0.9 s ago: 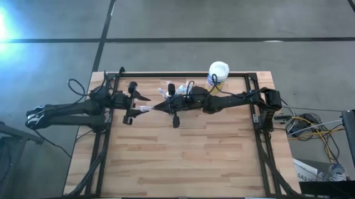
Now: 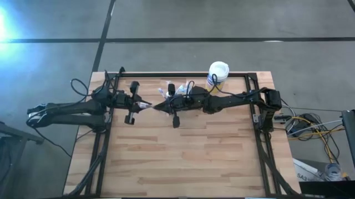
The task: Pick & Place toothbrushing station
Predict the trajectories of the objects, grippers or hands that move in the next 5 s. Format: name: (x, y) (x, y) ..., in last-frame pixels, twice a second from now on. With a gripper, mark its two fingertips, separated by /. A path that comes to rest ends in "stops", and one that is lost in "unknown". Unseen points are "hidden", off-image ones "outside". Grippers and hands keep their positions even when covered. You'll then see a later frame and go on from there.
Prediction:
wrapped toothbrush: (153, 107) (144, 109) (134, 111) (131, 114) (137, 117) (140, 118) (135, 110) (146, 98) (161, 94) (165, 95) (168, 98)
robot's left gripper: (149, 103)/(149, 104) (146, 104)/(146, 105) (135, 108)/(135, 108) (127, 109)/(127, 110) (136, 113)/(136, 114) (139, 114)/(139, 115) (135, 109)/(135, 110) (145, 94)/(145, 95) (163, 89)/(163, 89) (168, 90)/(168, 91) (172, 94)/(172, 94)
robot's right gripper: (155, 107)/(155, 107) (156, 106)/(156, 106) (170, 112)/(170, 111) (194, 114)/(194, 114) (202, 118)/(202, 118) stops

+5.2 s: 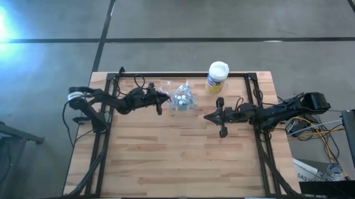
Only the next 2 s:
robot's left gripper: (171, 95)/(172, 96) (167, 93)/(168, 98) (146, 100)/(147, 104) (133, 107)/(133, 107) (135, 114)/(135, 114)
robot's right gripper: (204, 117)/(204, 117) (204, 117)/(204, 117) (205, 115)/(205, 115) (218, 110)/(218, 110) (225, 110)/(225, 110)

